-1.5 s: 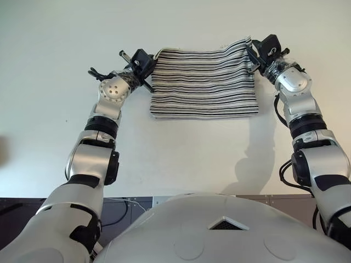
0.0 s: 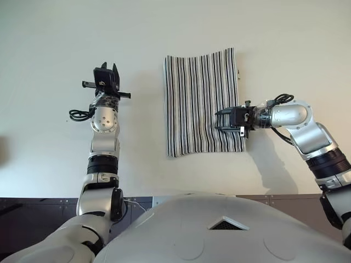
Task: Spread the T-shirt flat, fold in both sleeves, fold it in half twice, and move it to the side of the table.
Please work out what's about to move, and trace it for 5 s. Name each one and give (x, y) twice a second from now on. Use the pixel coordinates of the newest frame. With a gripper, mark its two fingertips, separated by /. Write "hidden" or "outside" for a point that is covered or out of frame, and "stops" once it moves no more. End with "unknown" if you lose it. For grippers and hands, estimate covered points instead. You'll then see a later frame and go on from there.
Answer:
striped T-shirt: (203, 104) (203, 104) (203, 104) (203, 104) (203, 104) (203, 104) (203, 104) (203, 104) (201, 111) (199, 109) (198, 98)
left gripper: (105, 62)/(114, 63) (140, 106)/(146, 116) (159, 120)/(161, 133) (171, 125)/(170, 140) (173, 128)/(171, 142) (174, 132)/(172, 145) (176, 137)/(173, 150) (178, 142)/(175, 151) (174, 153)/(172, 157) (170, 124)/(169, 127) (164, 73)/(167, 77)
right gripper: (215, 113)/(216, 128) (252, 102)/(248, 119) (250, 113)/(249, 129) (239, 127)/(243, 141) (238, 130)/(242, 140) (238, 132)/(241, 139) (237, 135)/(240, 138) (236, 135)/(239, 138) (236, 141)/(239, 145) (235, 119)/(237, 123) (233, 76)/(230, 83)

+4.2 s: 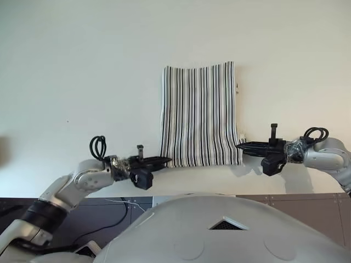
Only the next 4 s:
striped T-shirt: (200, 116) (199, 104) (198, 96) (197, 90) (206, 74) (266, 63) (302, 61) stops
left gripper: (172, 159)/(169, 163) (169, 100)/(169, 103) (159, 69)/(162, 73) (144, 58)/(150, 62) (132, 51)/(140, 53) (131, 49)/(139, 48) outside outside outside
right gripper: (236, 146)/(239, 149) (235, 101)/(235, 106) (230, 63)/(224, 73) (222, 31)/(209, 47) (214, 42)/(204, 51) (269, 53)/(264, 61) outside outside outside

